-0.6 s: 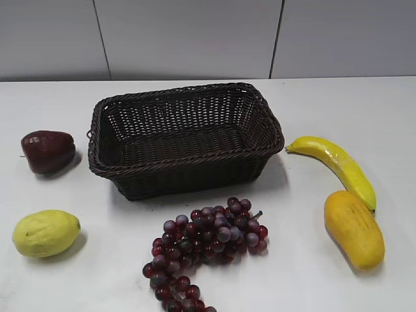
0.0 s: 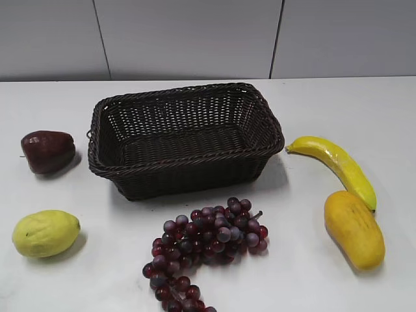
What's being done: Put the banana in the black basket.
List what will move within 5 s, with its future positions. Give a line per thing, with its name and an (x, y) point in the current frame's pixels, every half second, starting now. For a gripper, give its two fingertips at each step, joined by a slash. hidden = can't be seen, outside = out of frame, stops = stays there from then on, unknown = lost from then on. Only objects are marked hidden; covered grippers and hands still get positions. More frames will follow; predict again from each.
yellow banana: (337, 166) (337, 166) (337, 166) (337, 166) (337, 166) (337, 166) (337, 166) (337, 158) (329, 101) (301, 70) (251, 105)
robot's right gripper: outside outside outside outside (378, 140)/outside (340, 151)/(377, 144) (331, 165)/(362, 159) (333, 170)/(350, 167) (340, 116)/(359, 113) (279, 50)/(297, 47) (210, 81)/(226, 75)

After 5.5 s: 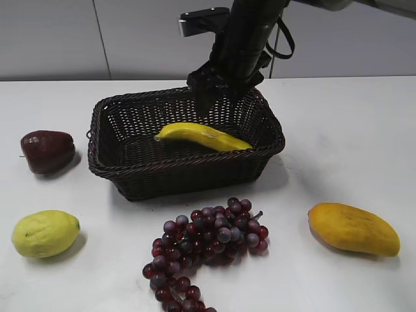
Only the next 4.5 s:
yellow banana: (204, 138) (186, 140) stops
robot's right gripper: (202, 113)/(229, 101) (223, 89)/(253, 73) (353, 0)/outside (408, 51)/outside outside outside stops

